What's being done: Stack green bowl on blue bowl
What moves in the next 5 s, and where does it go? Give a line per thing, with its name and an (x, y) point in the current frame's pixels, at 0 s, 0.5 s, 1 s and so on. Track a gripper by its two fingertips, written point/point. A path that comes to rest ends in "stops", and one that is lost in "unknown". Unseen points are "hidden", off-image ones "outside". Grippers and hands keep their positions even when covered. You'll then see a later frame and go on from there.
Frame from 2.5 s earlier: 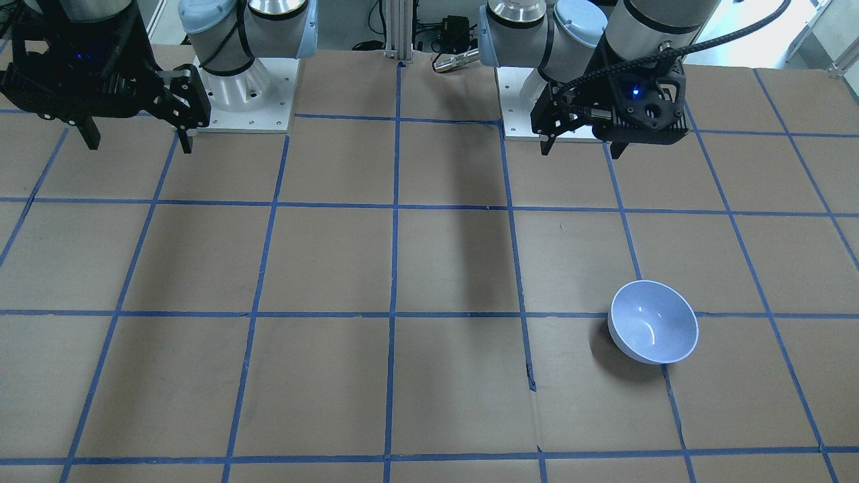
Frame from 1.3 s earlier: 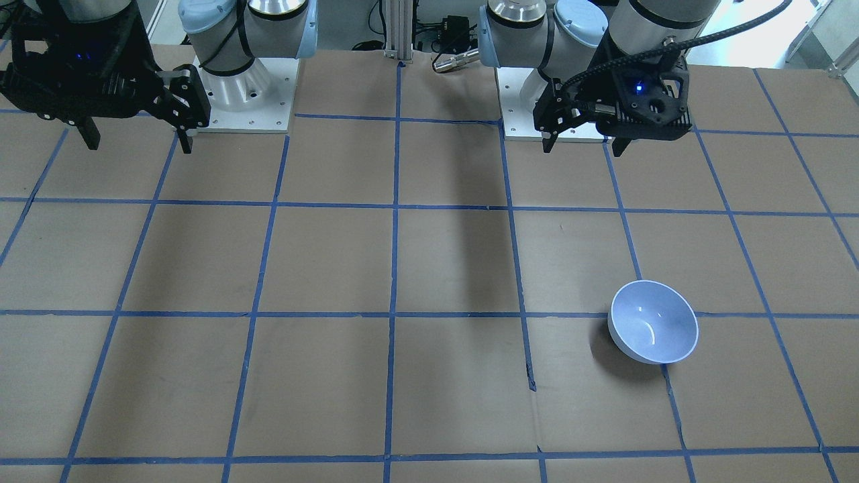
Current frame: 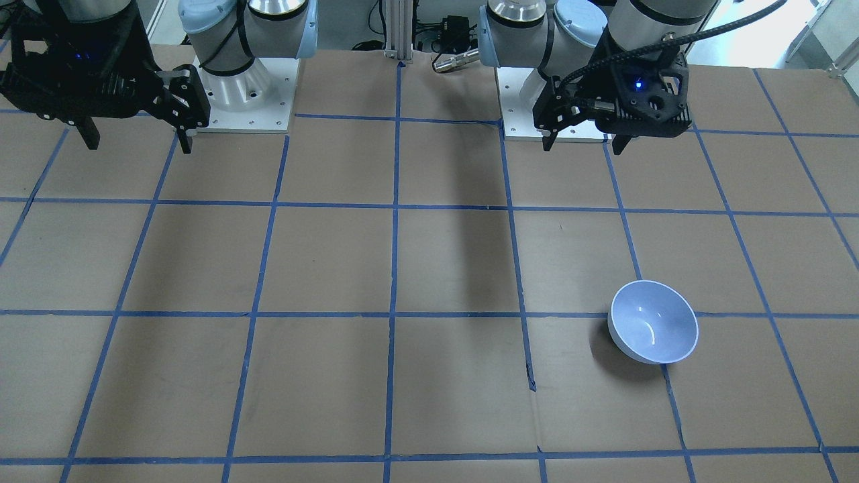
robot's left gripper: (611, 151)/(547, 147) (614, 156)/(550, 152) (641, 168)/(576, 155) (752, 208)/(690, 181) outside/(796, 215) outside outside outside outside outside outside

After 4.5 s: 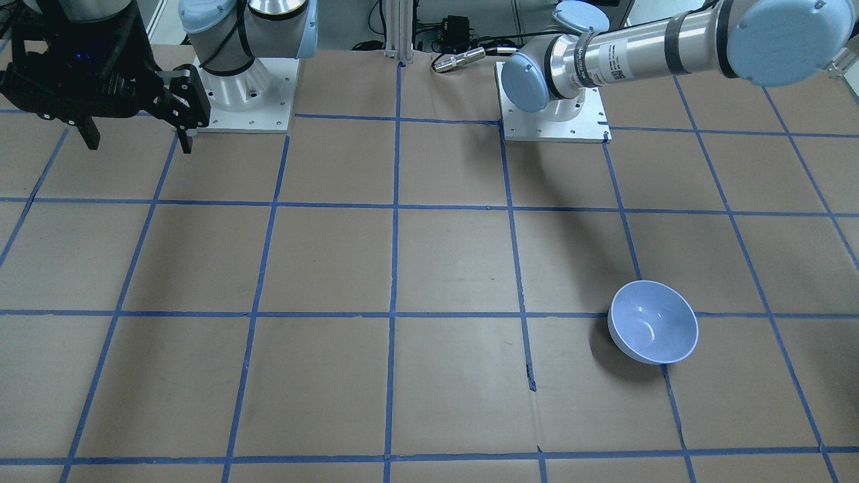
robot's left gripper: outside outside outside outside outside outside outside outside outside outside (796, 355)/(792, 352)

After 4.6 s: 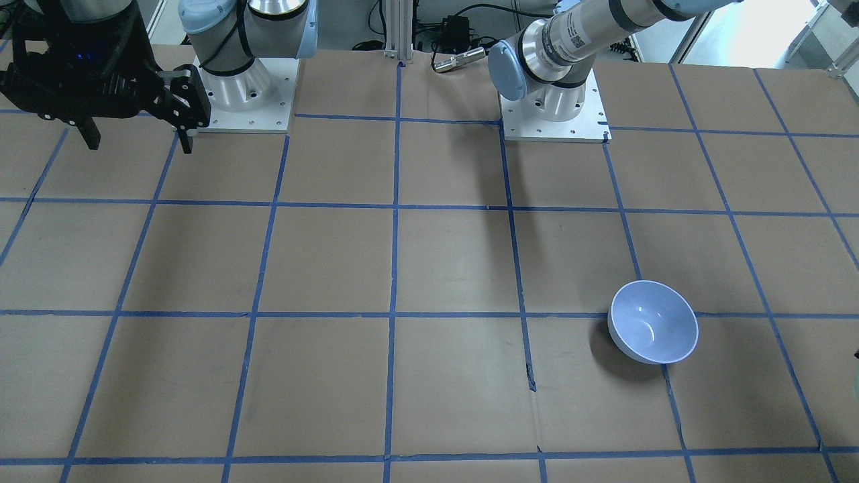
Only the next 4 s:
green bowl: hidden hidden hidden (709, 332) (684, 324) (656, 321) stops
robot's left gripper: outside (769, 347)/(766, 344) (697, 325)/(693, 323) (651, 307)/(647, 305) (634, 304)/(631, 302) (641, 306)/(620, 296) (662, 292)/(605, 273) (654, 228)/(589, 223) (611, 188)/(544, 187)

